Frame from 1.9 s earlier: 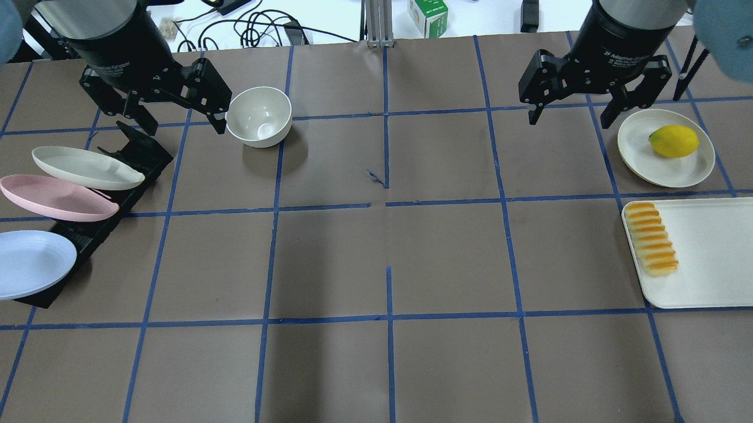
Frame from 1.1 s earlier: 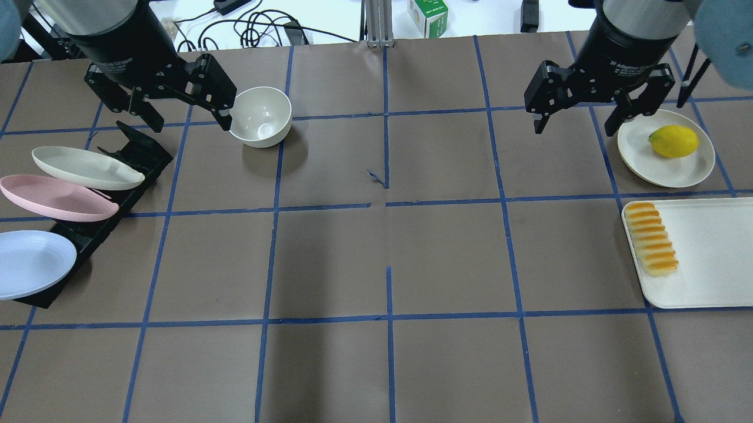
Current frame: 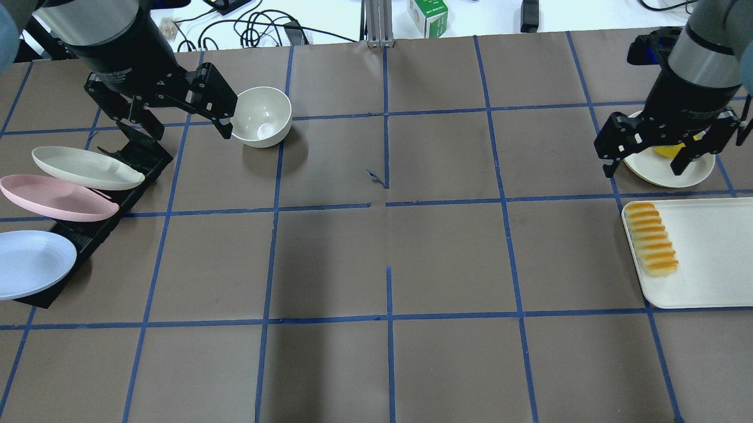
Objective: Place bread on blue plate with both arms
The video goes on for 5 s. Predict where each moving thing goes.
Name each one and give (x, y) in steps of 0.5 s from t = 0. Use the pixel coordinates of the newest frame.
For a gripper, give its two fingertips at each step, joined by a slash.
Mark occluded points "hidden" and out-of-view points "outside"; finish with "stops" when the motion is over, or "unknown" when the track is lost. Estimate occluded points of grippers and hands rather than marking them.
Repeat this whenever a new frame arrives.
ridged golden bread: (652, 239) (652, 239) (652, 239) (652, 239) (652, 239) (652, 239) (652, 239) (652, 239) (656, 242) (672, 225) (687, 208)
robot's left gripper: (165, 137)/(227, 135) (160, 140)/(222, 137) (62, 171)/(117, 166) outside outside outside outside outside outside outside outside
robot's right gripper: (605, 173)/(667, 171) (660, 186)/(722, 186) (668, 198)/(723, 195) (668, 205)/(721, 203) (656, 212)/(705, 208) (651, 216)/(698, 212) (642, 222)/(687, 219) (637, 227)/(680, 225) (638, 231)/(674, 229) (659, 227)/(664, 227) (683, 197)/(688, 198)

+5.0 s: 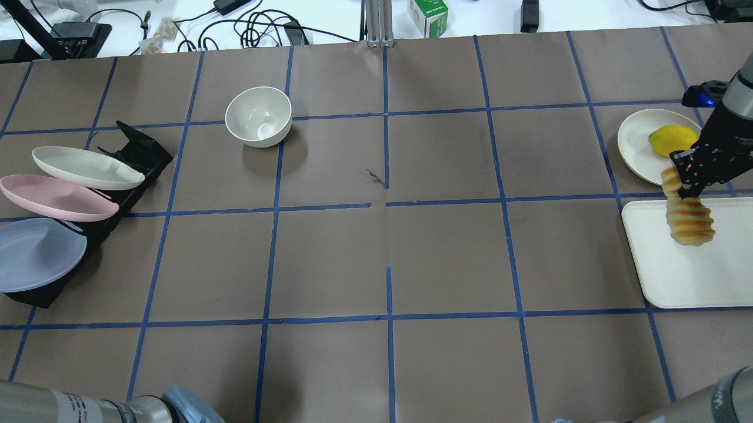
ridged golden bread: (687, 208) (688, 197) (658, 190) (614, 188) (575, 188) (566, 190) (563, 190) stops
blue plate: (32, 255) (32, 255) (32, 255) (32, 255) (32, 255) (32, 255) (33, 253) (34, 252) (30, 249) (9, 250) (2, 267)
robot's right gripper: (683, 198)/(687, 198) (689, 186)/(693, 187) (657, 178)/(662, 178) (613, 175)/(617, 176) (575, 174)/(580, 175) (567, 176)/(571, 176) (562, 175)/(567, 176) stops

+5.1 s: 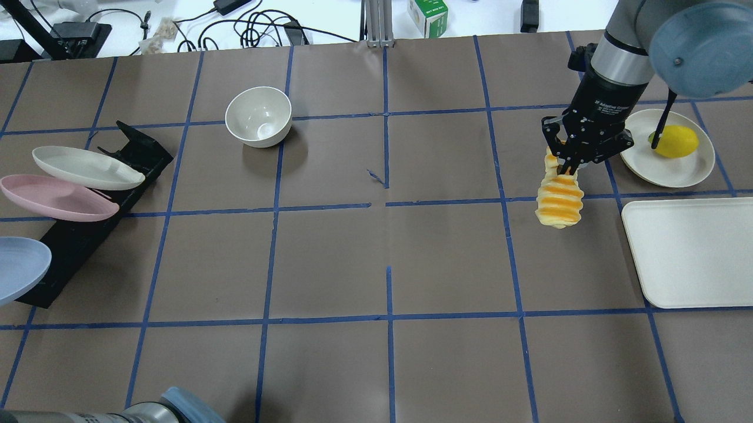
ridged golden bread: (560, 189) (553, 183) (546, 176) (523, 179) (488, 182) (441, 190) (408, 207) (378, 222) (387, 219) stops
blue plate: (1, 271) (132, 239) (259, 209) (338, 221) (386, 227) stops
robot's left gripper: outside (27, 274)/(27, 274) (215, 214)/(215, 214) (323, 220)/(323, 220) (344, 220)/(344, 220) (299, 191)/(332, 189) (234, 184)/(283, 185) (183, 172)/(243, 174) (178, 162)/(239, 162) (178, 146)/(238, 146) (180, 139)/(241, 139)
robot's right gripper: (560, 174)/(564, 175) (558, 165)/(562, 166) (546, 159)/(551, 160) (527, 160)/(531, 161) (489, 162)/(493, 163) (440, 170)/(444, 170) (401, 189)/(405, 189) (377, 207)/(381, 207) (361, 211)/(394, 210) (365, 197)/(410, 198) (433, 160)/(483, 164)

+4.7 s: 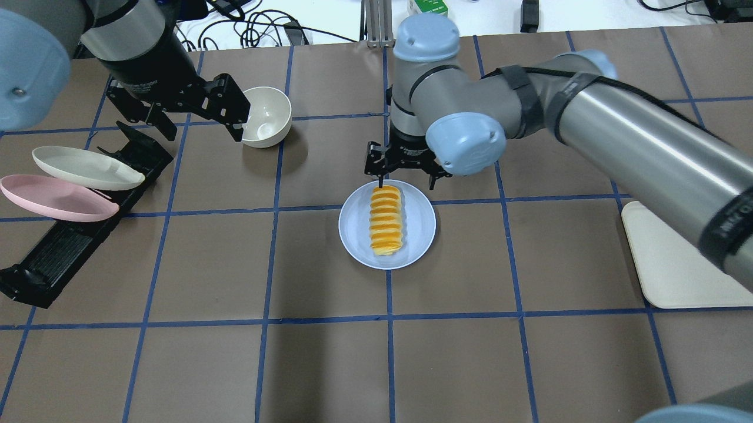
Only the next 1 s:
robot's right gripper: (385, 184)/(431, 186) (467, 148)/(521, 155) (516, 142)/(579, 150)

